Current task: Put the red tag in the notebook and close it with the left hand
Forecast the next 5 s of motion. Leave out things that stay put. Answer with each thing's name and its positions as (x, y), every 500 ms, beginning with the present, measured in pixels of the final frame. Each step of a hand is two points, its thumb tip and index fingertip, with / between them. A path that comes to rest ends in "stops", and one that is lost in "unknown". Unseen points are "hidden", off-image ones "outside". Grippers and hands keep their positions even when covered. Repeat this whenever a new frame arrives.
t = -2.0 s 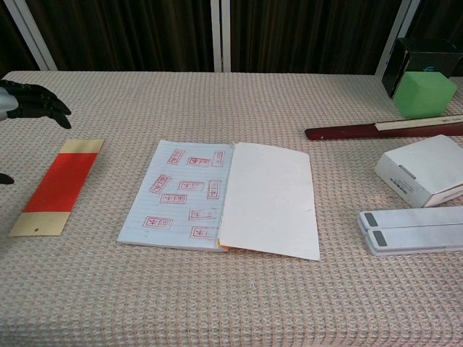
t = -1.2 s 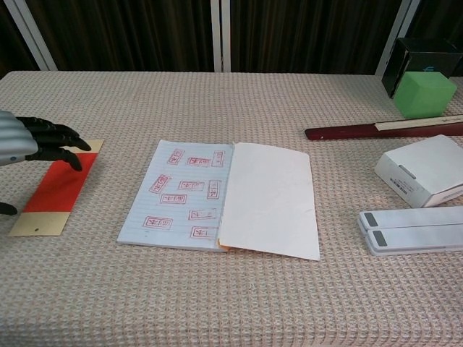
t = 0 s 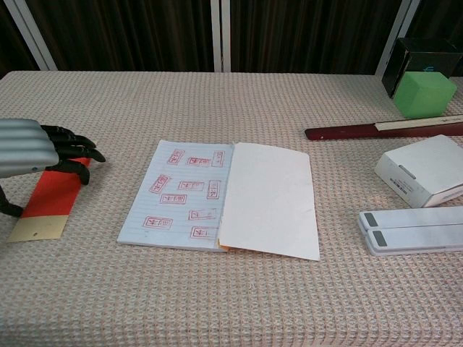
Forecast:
red tag with tan ends: (57, 191) (51, 189) (61, 160) (139, 176) (175, 183) (191, 188) (197, 191) (197, 191) (197, 191) (198, 194) (200, 197)
five-fingered robot hand: (22, 213)/(85, 184) (19, 209)/(80, 181) (38, 181)/(90, 155) (114, 190)/(165, 169) (150, 196)/(203, 176) (164, 199)/(219, 174) (171, 183)/(222, 157) (185, 133)/(210, 128) (194, 139)/(215, 137) (199, 145)/(217, 142) (199, 148)/(223, 137)

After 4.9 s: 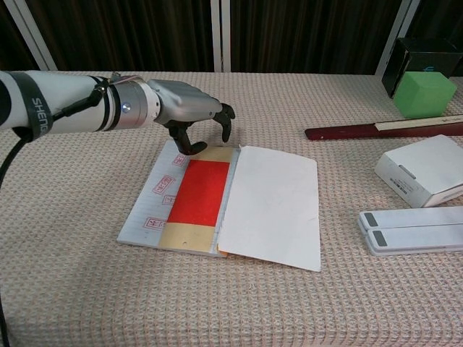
red tag with tan ends: (200, 197) (200, 197) (200, 197) (208, 200) (213, 202) (213, 202) (213, 202) (213, 202) (213, 202) (213, 202) (209, 195)
five-fingered robot hand: (206, 145)/(225, 141) (171, 160)/(213, 119) (176, 171)/(221, 131) (191, 173)/(236, 135) (199, 170)/(244, 130) (175, 156)/(220, 107) (106, 153)/(151, 92) (138, 237)/(203, 170) (209, 270)/(278, 208) (237, 278)/(297, 213) (237, 259)/(286, 192)

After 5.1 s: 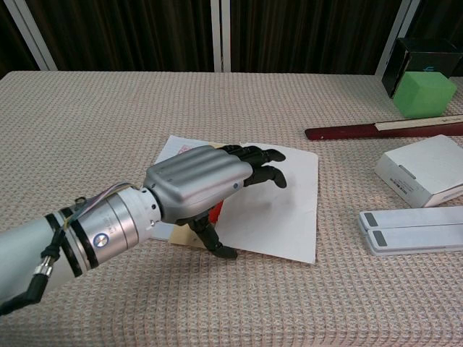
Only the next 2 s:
red tag with tan ends: (208, 193) (205, 180) (200, 170) (195, 168) (195, 172)
notebook with orange spine: (228, 196) (211, 170) (194, 159) (188, 151) (184, 154)
five-fingered robot hand: (237, 255)/(284, 187) (228, 218)/(258, 140) (219, 194)/(234, 114) (199, 186)/(203, 110) (176, 186)/(178, 117)

